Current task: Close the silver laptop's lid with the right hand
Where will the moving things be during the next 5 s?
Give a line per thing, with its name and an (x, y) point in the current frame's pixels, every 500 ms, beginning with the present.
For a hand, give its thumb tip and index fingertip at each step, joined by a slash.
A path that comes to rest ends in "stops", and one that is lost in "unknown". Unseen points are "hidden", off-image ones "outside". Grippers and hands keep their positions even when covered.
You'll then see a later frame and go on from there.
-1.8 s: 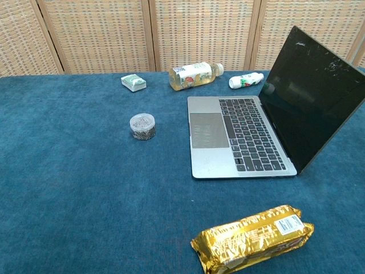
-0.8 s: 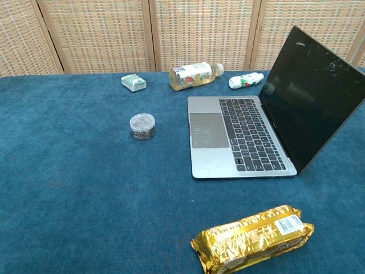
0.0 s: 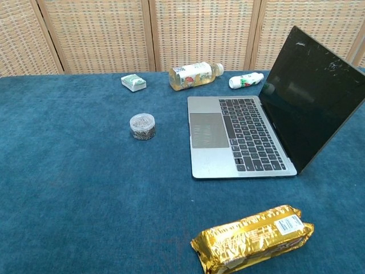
black and white robot hand: outside outside outside outside outside outside outside outside outside (364, 77)/(344, 68) (364, 77)/(337, 69)

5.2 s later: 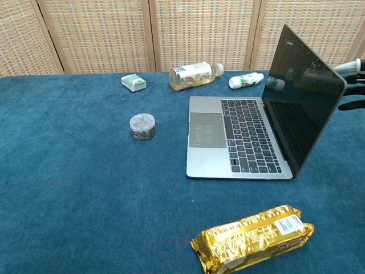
silver laptop: (265, 115) (261, 115) (252, 117) (245, 119) (238, 123) (236, 124) (235, 125) (234, 126) (234, 128) (234, 132) (234, 135)
black and white robot hand: (364, 77)/(332, 70) (364, 76)/(322, 71) (360, 80)/(305, 78) (350, 83)/(291, 83) (330, 91)/(275, 91) (306, 95)/(255, 96) (294, 102)/(245, 104) (281, 110)/(235, 112) (260, 115)/(216, 118) (248, 130)/(206, 133) (241, 137)/(201, 140)

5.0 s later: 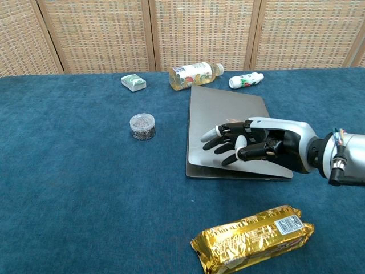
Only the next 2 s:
black and white robot hand: (241, 137)/(201, 140) (227, 142)/(189, 145) (226, 139)/(189, 143) (262, 112)/(223, 110) (341, 119)/(309, 91)

